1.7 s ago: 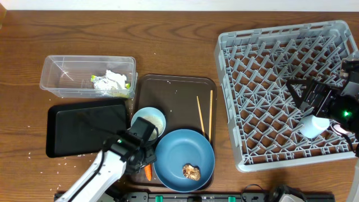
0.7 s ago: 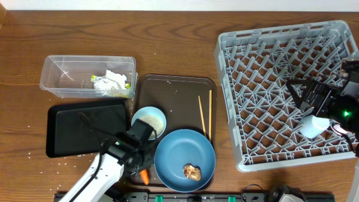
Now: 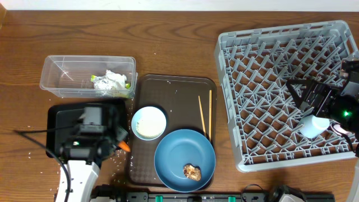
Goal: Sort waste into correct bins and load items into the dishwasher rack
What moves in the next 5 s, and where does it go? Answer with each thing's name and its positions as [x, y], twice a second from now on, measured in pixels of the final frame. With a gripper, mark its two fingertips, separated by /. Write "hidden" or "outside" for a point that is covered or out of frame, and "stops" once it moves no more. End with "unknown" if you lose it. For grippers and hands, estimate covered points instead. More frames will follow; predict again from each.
orange carrot: [114, 140] [112, 128] [109, 116] hidden [109, 116] stops
large blue plate: [185, 160] [185, 160] [185, 160] [185, 160] [185, 160] [185, 160] [185, 160] [185, 160] [182, 158] [156, 136] [124, 128]
brown food scrap: [192, 172] [192, 172] [192, 172] [192, 172] [192, 172] [192, 172] [192, 172] [192, 172] [190, 169] [167, 145] hidden
robot's left gripper: [112, 137]/[116, 133] [96, 128]/[98, 119] [95, 120]/[107, 104] [150, 103]/[169, 106] [149, 110]/[169, 114] [139, 139]/[159, 141] [145, 161]/[164, 161] [157, 161]/[159, 161] [154, 162]/[155, 162] [133, 148]/[133, 148] [66, 148]/[67, 147]
robot's right gripper: [289, 82]/[315, 87] [289, 82]/[315, 87] [289, 82]/[315, 87] [287, 83]/[312, 88] [287, 88]/[312, 94] [288, 87]/[314, 94] [289, 85]/[315, 92] stops

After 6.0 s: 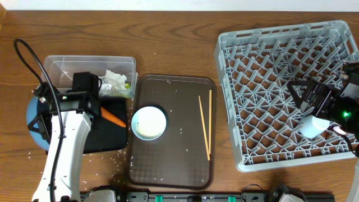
large blue plate: [56, 121] [61, 122] [92, 110] [139, 92] [162, 87] [203, 76] [257, 60] [328, 42] [338, 47] [332, 54] [323, 58]
robot's left gripper: [31, 126]/[32, 126] [30, 127]/[31, 127] [69, 113]/[70, 113] [107, 99]/[107, 99] [131, 92]/[132, 92] [135, 82]/[156, 83] [129, 81]/[161, 83] [129, 83]/[161, 85] stops
robot's right gripper: [290, 84]/[315, 91] [289, 84]/[315, 91] [264, 87]/[285, 84] [205, 104]/[223, 82] [189, 83]/[196, 78] [206, 72]/[207, 72] [306, 63]/[306, 63] outside [357, 39]/[357, 39] [344, 42]/[346, 41] [321, 44]/[332, 38]

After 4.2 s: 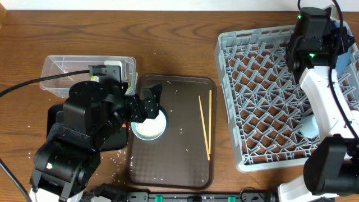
large blue plate: [337, 51] [329, 56] [318, 60] [311, 61] [307, 63] hidden hidden hidden [315, 60] stops
robot's left gripper: [129, 83]/[161, 86] [129, 83]/[161, 86] [129, 85]/[160, 88] [129, 85]/[160, 88] [129, 88]/[160, 90] [128, 89]/[160, 91] [128, 89]/[160, 91] [129, 94]/[160, 95] [131, 112]/[161, 111] [129, 122]/[153, 120] [152, 123]/[169, 125]
robot's right gripper: [353, 39]/[353, 39] [340, 42]/[344, 40] [315, 46]/[328, 38] [289, 54]/[306, 42] [291, 49]/[312, 37] [317, 54]/[344, 46] [308, 47]/[339, 39] [280, 58]/[308, 57] [242, 79]/[263, 77] [238, 83]/[261, 83] [238, 82]/[261, 82]

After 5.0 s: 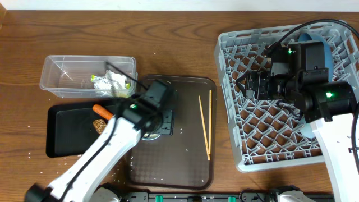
small light blue bowl: [149, 123] [149, 123] [149, 123] [149, 123] [149, 123] [149, 123] [152, 123] [160, 123] [163, 120] [164, 119] [151, 113]
white rice: [149, 125] [149, 125] [149, 125] [149, 125] [149, 125] [149, 125] [152, 125] [161, 125] [163, 121] [164, 121] [152, 115]
robot's left gripper: [152, 123]/[169, 125] [152, 123]/[164, 125] [157, 125]/[167, 126] [137, 120]/[148, 120] [133, 119]/[143, 119] [130, 119]/[140, 119] [139, 128]/[146, 127] [146, 121]/[152, 121] [148, 120]/[149, 120] [150, 120]/[151, 120] [141, 125]/[142, 125]
robot's right gripper: [238, 82]/[261, 82] [238, 83]/[261, 83] [225, 91]/[246, 89] [224, 91]/[247, 89] [223, 91]/[245, 90] stops

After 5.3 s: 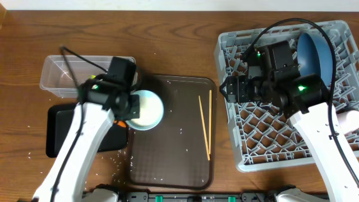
small light blue bowl: [144, 110] hidden [66, 112] [63, 112] [59, 113] [59, 113] [58, 114] [61, 112] [64, 111] stops
white rice: [144, 112] hidden hidden hidden [89, 127] stops
robot's left gripper: [125, 111]/[125, 111] [70, 121]/[71, 120] [54, 118]/[55, 118] [51, 116]/[52, 116] [46, 120]/[47, 120] [46, 119]/[47, 119] [45, 119]/[46, 119] [49, 115]/[49, 115] [51, 113]/[52, 113] [48, 119]/[48, 119] [49, 119]/[50, 119]

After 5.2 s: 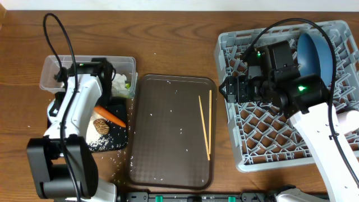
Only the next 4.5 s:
small light blue bowl: [65, 111] [67, 111] [63, 113] [55, 113] [52, 106] [52, 100] [52, 96] [51, 100] [50, 105] hidden
robot's left gripper: [53, 114]/[54, 114] [55, 113]/[56, 113] [50, 115]/[51, 115] [42, 108]/[43, 108] [40, 102]/[40, 102] [39, 102]/[40, 102] [39, 98]/[40, 98] [37, 105]/[37, 105] [38, 102]/[39, 102] [112, 88]/[112, 88]
robot's right gripper: [221, 88]/[244, 87] [220, 88]/[244, 87] [220, 89]/[243, 88] [219, 90]/[242, 88] [219, 89]/[242, 87] [219, 89]/[242, 88] [219, 89]/[242, 87] [218, 88]/[242, 86] [218, 88]/[242, 86] [212, 82]/[233, 80]

